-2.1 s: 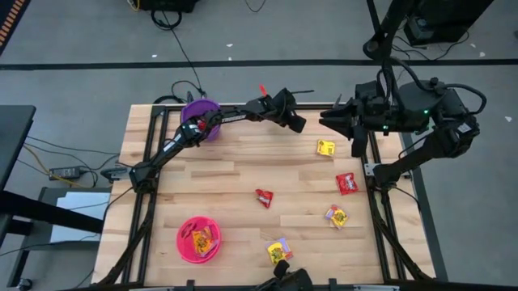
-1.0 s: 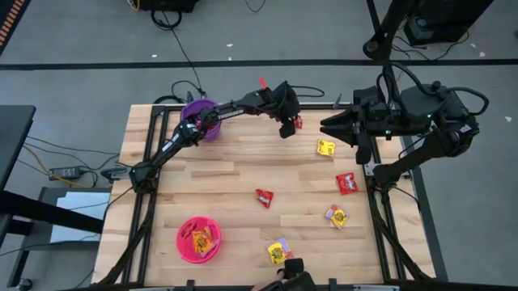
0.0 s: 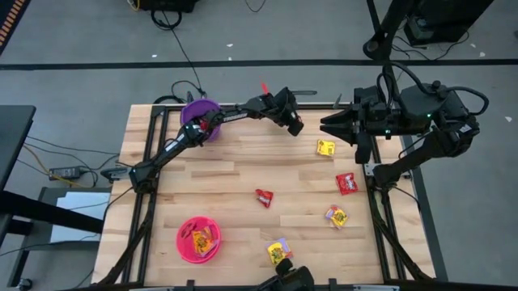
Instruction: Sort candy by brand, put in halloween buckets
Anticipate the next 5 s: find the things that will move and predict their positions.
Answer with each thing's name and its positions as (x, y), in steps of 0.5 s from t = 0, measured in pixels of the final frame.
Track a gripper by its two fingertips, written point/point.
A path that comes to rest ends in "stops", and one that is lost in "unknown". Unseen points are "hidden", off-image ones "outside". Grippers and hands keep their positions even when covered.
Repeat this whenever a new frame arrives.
robot's left gripper: (293, 122)/(299, 127) (296, 121)/(302, 124) (298, 122)/(302, 124) (303, 116)/(303, 116) (294, 122)/(294, 122) (291, 125)/(291, 125) (299, 122)/(299, 122) (294, 121)/(294, 121) (309, 107)/(309, 107) (234, 88)/(234, 88) (189, 105)/(189, 105)
robot's right gripper: (320, 128)/(320, 122) (320, 128)/(321, 121) (320, 129)/(320, 122) (321, 134)/(321, 127) (323, 138)/(322, 130) (326, 143)/(324, 136) (327, 146)/(326, 138) (326, 137)/(325, 130) (331, 118)/(334, 112) (330, 121)/(334, 116) (298, 136)/(301, 134)

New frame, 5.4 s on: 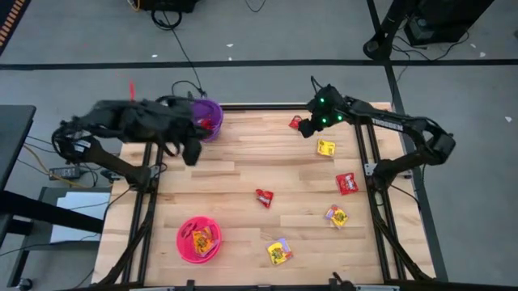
red candy packet: (296, 123) (296, 123) (296, 123) (296, 123) (296, 123) hidden (264, 133) (233, 131) (206, 121) (210, 107) (211, 107)
robot's left gripper: (211, 132)/(211, 132) (229, 143)/(229, 144) (229, 141)/(229, 141) (229, 141)/(229, 141) (230, 140)/(231, 140) (231, 140)/(231, 140) (229, 136)/(229, 136) (187, 111)/(188, 111) (169, 105)/(169, 105) stops
robot's right gripper: (297, 130)/(300, 129) (297, 121)/(299, 120) (299, 128)/(303, 124) (297, 125)/(304, 118) (292, 129)/(299, 124) (290, 126)/(291, 126) (260, 139)/(260, 139) (241, 132)/(241, 132) (206, 126)/(206, 126) (210, 105)/(210, 105) (209, 111)/(210, 110)

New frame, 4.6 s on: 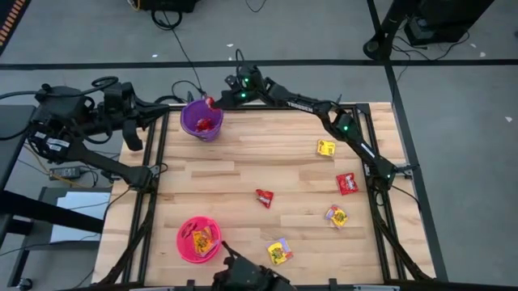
red candy packet: (212, 103) (211, 107) (212, 116) (212, 122) hidden hidden (212, 122) stops
robot's left gripper: (170, 108)/(171, 108) (170, 108)/(171, 108) (172, 108)/(172, 108) (182, 117)/(182, 117) (226, 127)/(226, 127) (276, 141)/(276, 142) (298, 139)/(298, 140) (262, 113)/(262, 113) (219, 105)/(219, 106) (224, 113)/(224, 113) (224, 112)/(225, 113)
robot's right gripper: (210, 106)/(210, 106) (209, 110)/(210, 110) (205, 113)/(208, 113) (211, 102)/(210, 99) (269, 117)/(272, 109) (307, 118)/(312, 108) (328, 131)/(333, 122) (324, 146)/(330, 139) (327, 165)/(333, 160) (323, 161)/(328, 156) (323, 161)/(327, 157)

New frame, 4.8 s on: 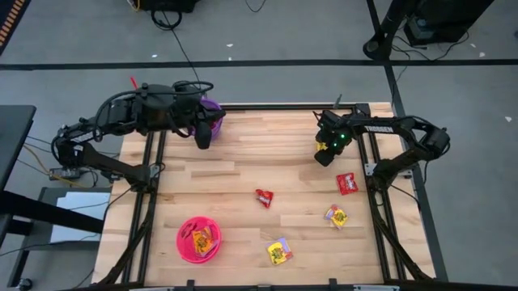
yellow candy packet: (325, 148) hidden hidden (324, 146) (321, 144) hidden (262, 155) (240, 174) (212, 198) (199, 213) (196, 222)
robot's left gripper: (224, 112)/(225, 113) (224, 112)/(225, 113) (224, 112)/(225, 113) (225, 114)/(225, 115) (225, 114)/(225, 115) (225, 114)/(225, 115) (209, 114)/(209, 114) (174, 118)/(174, 118) (170, 120)/(170, 120) (171, 120)/(171, 121) (171, 129)/(171, 129)
robot's right gripper: (323, 163)/(328, 158) (322, 157)/(322, 157) (317, 155)/(322, 148) (318, 158)/(324, 150) (321, 152)/(323, 149) (305, 157)/(305, 157) (263, 159)/(263, 159) (233, 189)/(233, 189) (206, 207)/(206, 207) (203, 227)/(203, 227) (197, 235)/(197, 235)

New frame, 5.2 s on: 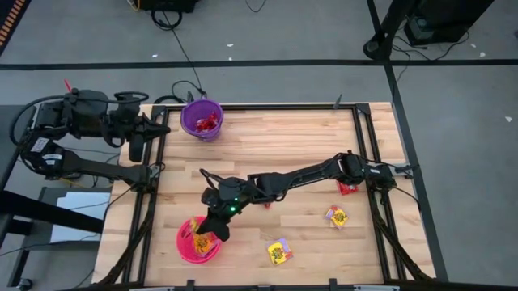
yellow candy packet: (194, 226) (193, 227) (193, 230) (200, 236) (206, 240) stops
red candy packet: (265, 197) (265, 197) (265, 197) (265, 197) (265, 197) hidden hidden hidden (215, 146) (218, 153) (215, 163)
robot's left gripper: (171, 130)/(171, 131) (171, 131)/(171, 131) (171, 131)/(171, 131) (171, 132)/(171, 132) (171, 133)/(171, 133) (185, 134)/(185, 134) (182, 128)/(182, 129) (181, 128)/(181, 128) (185, 134)/(185, 135) (204, 148)/(203, 155) (211, 151)/(205, 164)
robot's right gripper: (196, 234)/(196, 233) (196, 241)/(195, 236) (195, 241)/(194, 234) (198, 236)/(199, 229) (246, 206)/(250, 198) (257, 202)/(260, 194) (265, 206)/(268, 199) (250, 196)/(250, 195) (216, 152)/(216, 152) (218, 160)/(218, 159) (215, 163)/(215, 163)

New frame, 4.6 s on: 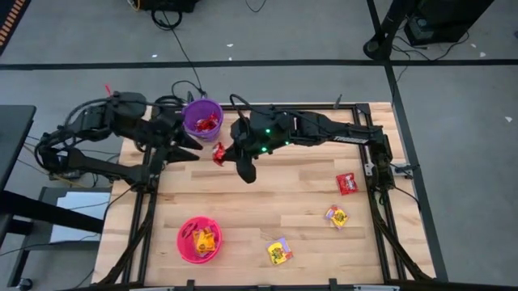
red candy packet: (219, 154) (214, 165) (211, 173) (211, 174) (212, 173) (212, 173) (207, 145) (203, 110) (208, 114) (207, 120) (207, 122)
robot's left gripper: (202, 149)/(199, 158) (211, 151)/(206, 164) (212, 155)/(205, 167) (215, 170)/(206, 182) (214, 172)/(212, 175) (212, 172)/(211, 173) (203, 142)/(203, 143) (205, 110)/(206, 110) (205, 102)/(206, 102) (204, 105)/(205, 105) (211, 109)/(218, 110)
robot's right gripper: (219, 159)/(219, 158) (215, 165)/(215, 165) (212, 177)/(212, 176) (212, 175)/(212, 174) (212, 175)/(212, 174) (213, 175)/(212, 168) (224, 179)/(225, 166) (219, 177)/(220, 164) (222, 193)/(222, 180) (223, 201)/(223, 187) (224, 196)/(225, 182)

